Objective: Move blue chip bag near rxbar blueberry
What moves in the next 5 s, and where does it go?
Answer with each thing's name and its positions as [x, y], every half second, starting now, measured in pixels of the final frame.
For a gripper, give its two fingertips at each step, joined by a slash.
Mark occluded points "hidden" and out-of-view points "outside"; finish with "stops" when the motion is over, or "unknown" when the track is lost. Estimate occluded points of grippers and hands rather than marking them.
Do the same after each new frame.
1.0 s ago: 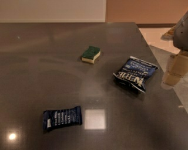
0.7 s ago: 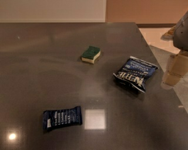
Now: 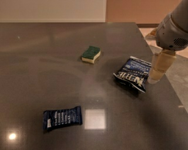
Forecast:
blue chip bag: [136, 74] [136, 74] [136, 74] [136, 74] [135, 74] [135, 71] [130, 68] [121, 68] [111, 71] [101, 79] [93, 87]
robot gripper: [152, 82]/[146, 38] [142, 86]/[136, 45] [132, 89]/[126, 52] [131, 91]/[126, 58] [129, 89]/[127, 64] [129, 83]/[128, 68] [127, 79]/[125, 68] [120, 80]/[118, 66] [111, 84]/[107, 68] [102, 93]/[96, 76] [95, 103]/[87, 86]

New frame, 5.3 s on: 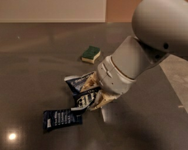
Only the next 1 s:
blue chip bag: [87, 92] [86, 97] [88, 104]
robot gripper: [90, 109]/[81, 92] [89, 114]/[78, 96] [91, 119]/[77, 97]

